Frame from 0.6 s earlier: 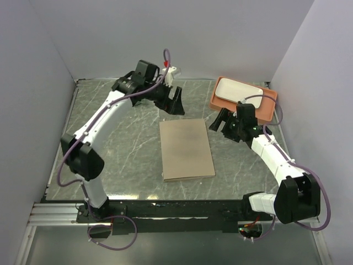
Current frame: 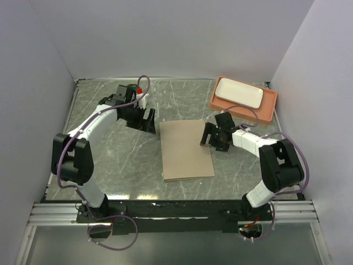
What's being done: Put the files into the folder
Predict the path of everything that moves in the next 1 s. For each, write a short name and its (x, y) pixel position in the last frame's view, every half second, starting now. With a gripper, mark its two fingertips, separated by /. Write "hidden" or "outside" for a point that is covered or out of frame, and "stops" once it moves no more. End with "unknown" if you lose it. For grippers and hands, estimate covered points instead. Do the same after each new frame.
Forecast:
tan paper folder: (186, 150) (180, 150) (171, 151)
robot's left gripper: (142, 129)/(156, 133) (137, 133)/(150, 136) (135, 133)/(148, 137)
robot's right gripper: (201, 144)/(215, 149) (186, 143)/(201, 146) (181, 150)/(198, 153)

